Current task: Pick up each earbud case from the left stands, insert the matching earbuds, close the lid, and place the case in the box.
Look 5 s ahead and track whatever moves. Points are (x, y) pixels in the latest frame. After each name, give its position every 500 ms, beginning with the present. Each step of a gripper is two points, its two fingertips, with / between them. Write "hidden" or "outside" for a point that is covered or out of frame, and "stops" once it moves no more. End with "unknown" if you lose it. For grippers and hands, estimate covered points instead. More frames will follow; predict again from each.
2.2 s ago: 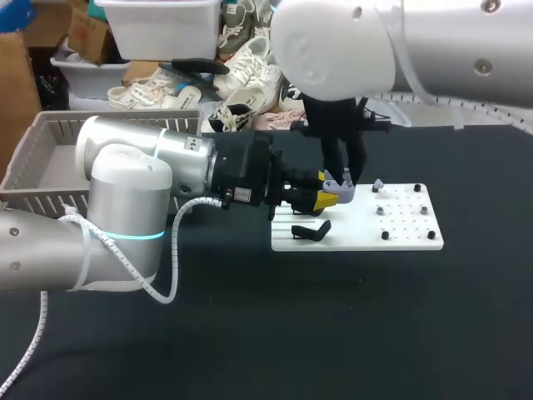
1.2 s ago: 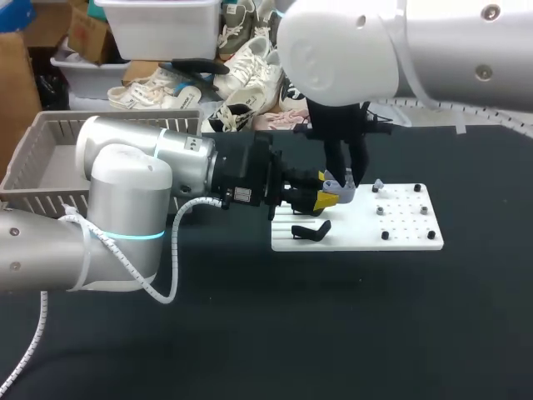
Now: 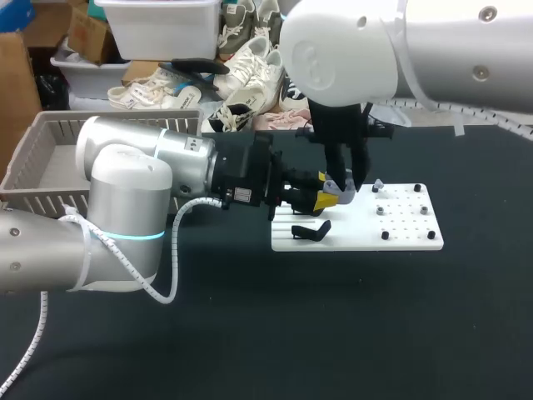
robot's right gripper: (349, 188)/(358, 189) (337, 180)/(356, 182) (335, 178)/(353, 180) (330, 179)/(346, 182) (329, 183)/(346, 187) (327, 181)/(345, 186) (328, 183)/(345, 188) (331, 184)/(344, 188) stops

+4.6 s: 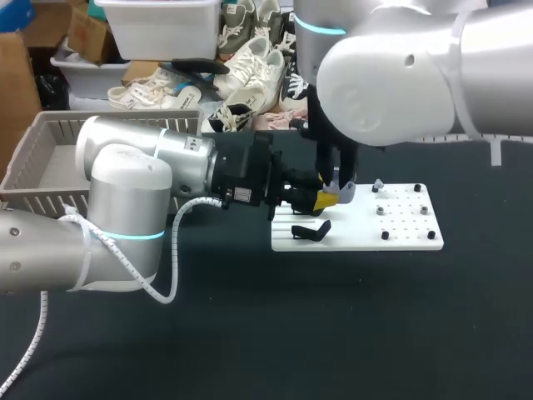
robot's right gripper: (333, 184)/(342, 186) (332, 184)/(340, 186) (337, 179)/(345, 183) (341, 177)/(348, 182) (342, 177)/(350, 182) (340, 179)/(347, 185) (344, 176)/(352, 181) (344, 176)/(352, 181) (344, 177)/(353, 181) (345, 174)/(353, 178) (347, 174)/(356, 178)

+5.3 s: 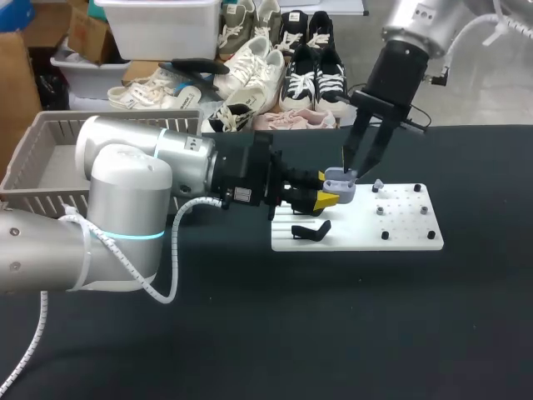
robot's right gripper: (348, 175)/(357, 179) (346, 179)/(355, 182) (347, 178)/(356, 181) (348, 178)/(357, 181) (347, 180)/(356, 183) (348, 182)/(356, 185) (344, 180)/(356, 184) (343, 173)/(356, 178) (351, 153)/(371, 160) (372, 149)/(392, 156) (380, 150)/(400, 159)

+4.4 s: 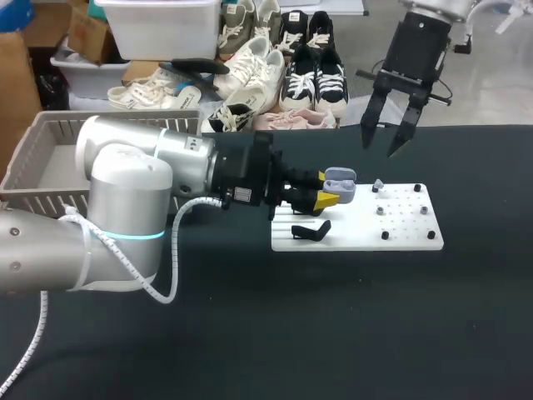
robot's right gripper: (368, 149)/(388, 157) (377, 150)/(396, 158) (388, 159)/(409, 169) (390, 163)/(411, 175) (386, 166)/(406, 179) (378, 166)/(400, 177) (374, 173)/(394, 183) (376, 179)/(395, 188) (374, 182)/(391, 189) (373, 184)/(388, 190) (376, 186)/(383, 189)

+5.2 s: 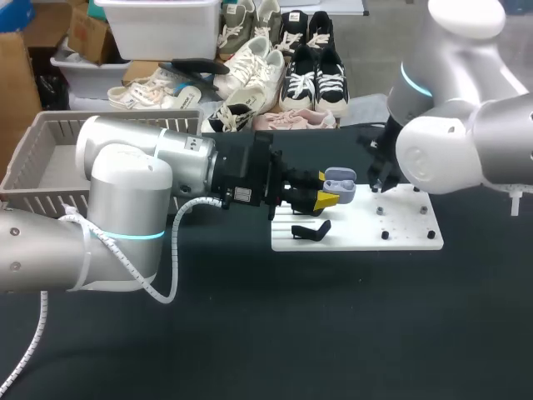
lavender earbud: (378, 184) (381, 180) (385, 174) (389, 159) (388, 149) (369, 158) (350, 167) (341, 171) (338, 170) (333, 172) (334, 174)
robot's right gripper: (376, 186)/(383, 189) (375, 182)/(382, 185) (384, 175)/(391, 178) (395, 159)/(403, 162) (385, 147)/(394, 148) (363, 158)/(372, 159) (340, 169)/(350, 170) (338, 172)/(347, 173) (332, 172)/(342, 172) (330, 172)/(339, 172) (330, 177)/(339, 177)

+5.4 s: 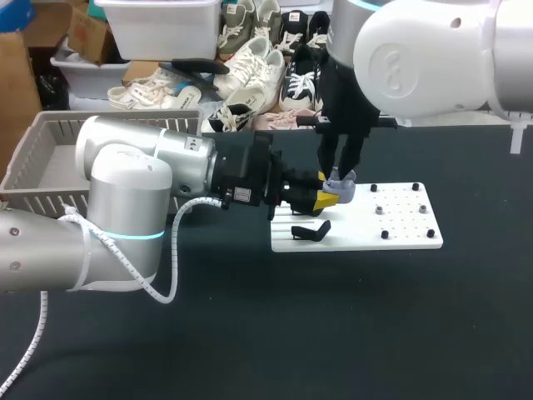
lavender earbud case: (340, 186) (340, 186) (339, 186) (339, 186) (339, 186) (339, 186) (339, 186) (339, 187) (327, 184) (305, 177) (286, 171)
robot's left gripper: (336, 187)/(336, 198) (336, 187)/(335, 198) (336, 187)/(336, 198) (336, 187)/(336, 198) (336, 187)/(336, 198) (336, 187)/(336, 198) (336, 187)/(336, 198) (336, 187)/(336, 198) (336, 188)/(336, 199) (330, 183)/(330, 194) (277, 167)/(279, 177)
robot's right gripper: (330, 176)/(339, 176) (330, 179)/(339, 179) (331, 184)/(339, 184) (323, 178)/(339, 177) (327, 172)/(345, 171) (336, 154)/(389, 158) (344, 155)/(397, 161) (338, 169)/(392, 175) (342, 175)/(397, 183) (359, 180)/(418, 187) (366, 184)/(425, 192)

